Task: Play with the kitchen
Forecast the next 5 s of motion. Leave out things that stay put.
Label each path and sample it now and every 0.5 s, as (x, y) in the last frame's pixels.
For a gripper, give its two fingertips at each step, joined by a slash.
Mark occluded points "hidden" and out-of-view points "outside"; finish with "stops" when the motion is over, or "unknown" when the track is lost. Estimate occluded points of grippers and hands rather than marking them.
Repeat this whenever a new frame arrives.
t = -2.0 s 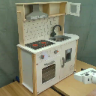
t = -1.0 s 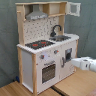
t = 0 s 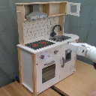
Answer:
gripper: (69, 42)/(76, 42) (71, 33)/(79, 35) (75, 28)/(82, 30) (79, 23)/(86, 27) (83, 19)/(89, 24) (85, 17)/(91, 23) (87, 16)/(92, 23) (90, 15)/(92, 23) (92, 14)/(93, 23) outside/(94, 20) outside

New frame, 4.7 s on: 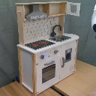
white toy microwave door: (73, 9) (73, 9) (73, 9) (73, 9) (73, 9) (73, 9) (73, 9) (73, 9) (72, 9) (69, 9) (66, 9)
gripper: outside outside outside/(94, 16) (94, 6)/(92, 15) (93, 10)/(93, 10) (93, 9)/(93, 9) (91, 10)/(91, 10) (86, 10)/(86, 10) (81, 10)/(81, 10) (74, 10)/(74, 10) (69, 10)/(69, 10)

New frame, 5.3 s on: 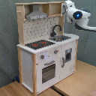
white toy microwave door: (64, 9) (62, 9) (60, 9) (59, 9) (58, 9) stops
gripper: (66, 11)/(66, 11) (62, 12)/(62, 12) (59, 11)/(59, 11) (57, 11)/(57, 11) (55, 11)/(55, 11) (54, 7)/(55, 11) (54, 4)/(56, 13) (56, 4)/(57, 13) (58, 5)/(60, 14) (60, 9)/(63, 18) (63, 15)/(65, 23)

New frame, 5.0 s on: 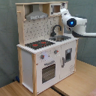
gripper: (63, 15)/(65, 23) (63, 20)/(66, 28) (63, 26)/(67, 33) (60, 33)/(65, 39) (58, 39)/(63, 44) (56, 44)/(62, 48) (56, 48)/(61, 51) (55, 50)/(61, 52) (55, 52)/(61, 53) (56, 52)/(61, 52) (57, 51)/(62, 52)

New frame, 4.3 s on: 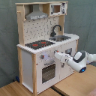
gripper: (56, 52)/(61, 53) (56, 51)/(61, 52) (57, 51)/(62, 53) (58, 51)/(62, 53) (58, 50)/(62, 53) (57, 50)/(60, 53) (54, 50)/(57, 54) (55, 51)/(56, 53) (55, 52)/(55, 52) stops

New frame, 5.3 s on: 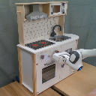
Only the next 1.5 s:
gripper: (55, 52)/(55, 52) (55, 52)/(55, 52) (55, 52)/(55, 52) (53, 54)/(58, 51)

